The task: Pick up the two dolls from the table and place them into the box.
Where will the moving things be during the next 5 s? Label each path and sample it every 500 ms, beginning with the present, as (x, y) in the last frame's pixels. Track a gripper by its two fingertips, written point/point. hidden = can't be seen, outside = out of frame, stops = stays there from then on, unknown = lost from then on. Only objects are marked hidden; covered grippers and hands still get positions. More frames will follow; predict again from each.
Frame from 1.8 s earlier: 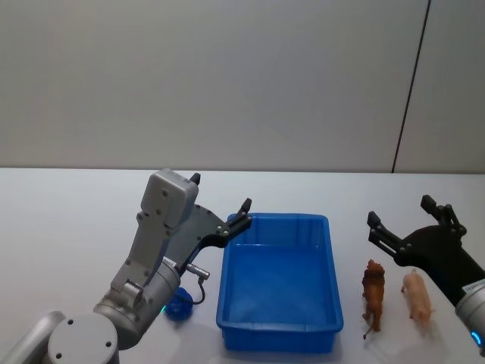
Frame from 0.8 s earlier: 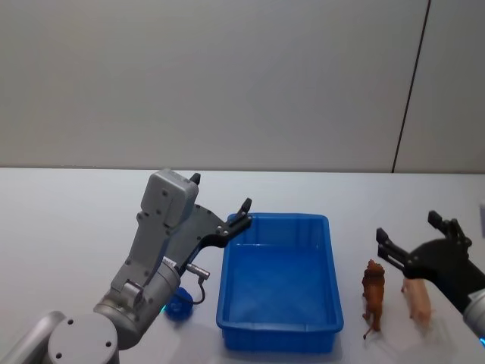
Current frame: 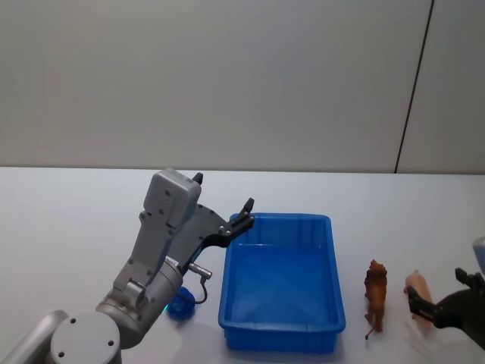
pink toy pig: (418, 299) (418, 299) (418, 299) (414, 272) (406, 244) (366, 232) (313, 274) (290, 301) stops
robot's right gripper: (407, 292)/(452, 273) (402, 308)/(444, 290) (400, 309)/(428, 298) (404, 292)/(420, 286) (396, 252)/(412, 246) (359, 238)/(374, 229) (305, 268)/(320, 253) (284, 287)/(313, 255) (309, 272)/(345, 242) (339, 269)/(377, 245) (346, 278)/(383, 256)

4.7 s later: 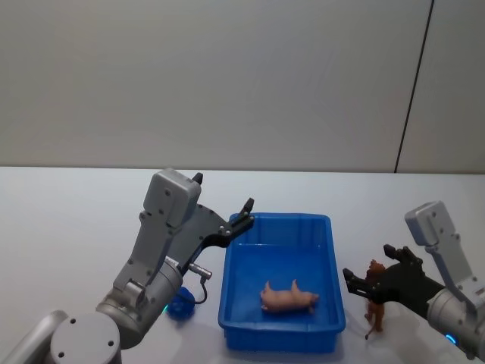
pink toy pig: (288, 300) (288, 300) (288, 300) (288, 300) (288, 300) (283, 301) (276, 303) (270, 306) stops
brown toy lion: (374, 294) (374, 294) (374, 292) (374, 282) (366, 248) (348, 248) (327, 257) (307, 267) stops
robot's left gripper: (195, 180)/(243, 204) (195, 180)/(243, 204) (195, 180)/(243, 204) (195, 180)/(243, 204) (195, 180)/(243, 204) (195, 180)/(243, 204) (195, 180)/(243, 204) (195, 180)/(243, 204) (195, 180)/(243, 204) (183, 195)/(231, 218) (157, 240)/(204, 258)
robot's right gripper: (344, 273)/(381, 249) (347, 281)/(385, 260) (353, 283)/(382, 269) (360, 267)/(377, 259) (356, 229)/(374, 220) (318, 217)/(335, 207) (290, 241)/(319, 223) (311, 235)/(349, 211) (346, 232)/(384, 209) (358, 232)/(396, 208) (361, 232)/(400, 208)

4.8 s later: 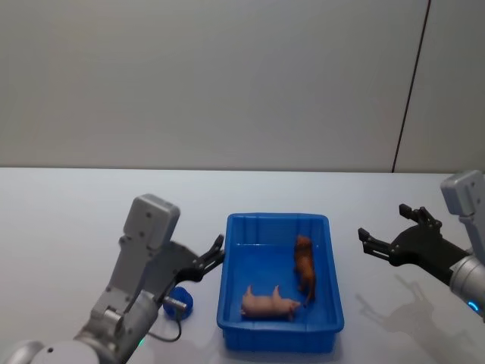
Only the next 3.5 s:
round blue toy: (178, 303) (178, 303) (178, 303) (177, 303) (176, 302) (176, 296) (180, 273) (215, 239)
robot's left gripper: (166, 222)/(214, 242) (147, 265)/(193, 282) (142, 287)/(186, 304) (147, 291)/(187, 309) (156, 295)/(187, 310) (163, 297)/(182, 307) (167, 273)/(183, 283) (206, 232)/(219, 241)

